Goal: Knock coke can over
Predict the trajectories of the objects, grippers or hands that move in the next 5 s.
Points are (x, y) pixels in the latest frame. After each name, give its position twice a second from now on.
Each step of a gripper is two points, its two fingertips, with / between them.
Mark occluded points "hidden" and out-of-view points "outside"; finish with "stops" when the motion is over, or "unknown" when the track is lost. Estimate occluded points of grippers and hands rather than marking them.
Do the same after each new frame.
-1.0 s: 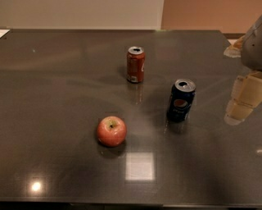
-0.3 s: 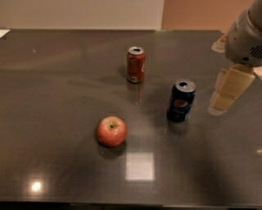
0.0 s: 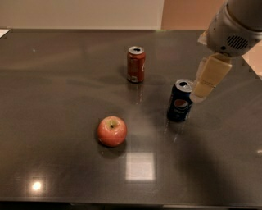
red coke can: (136, 65) (136, 65) (136, 65) (136, 65) (136, 65) (136, 65) (136, 65) (136, 65) (136, 65) (136, 64) (137, 59)
robot gripper: (196, 99)/(201, 41) (168, 87)/(181, 38) (147, 81)/(164, 39) (137, 77)/(156, 40) (130, 73)/(151, 39) (130, 69)/(151, 38) (129, 66)/(149, 36) (126, 66)/(146, 37) (129, 64)/(136, 52) (130, 63)/(136, 52) (131, 59)/(137, 48)

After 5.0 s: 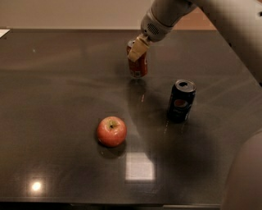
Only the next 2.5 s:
red coke can: (137, 59) (144, 63) (149, 68) (149, 76) (150, 81) (139, 90)
robot gripper: (131, 59)/(137, 48) (139, 63)/(141, 52) (145, 69)/(145, 57) (147, 78)/(145, 65) (149, 85)/(145, 72) (153, 97)/(133, 66)

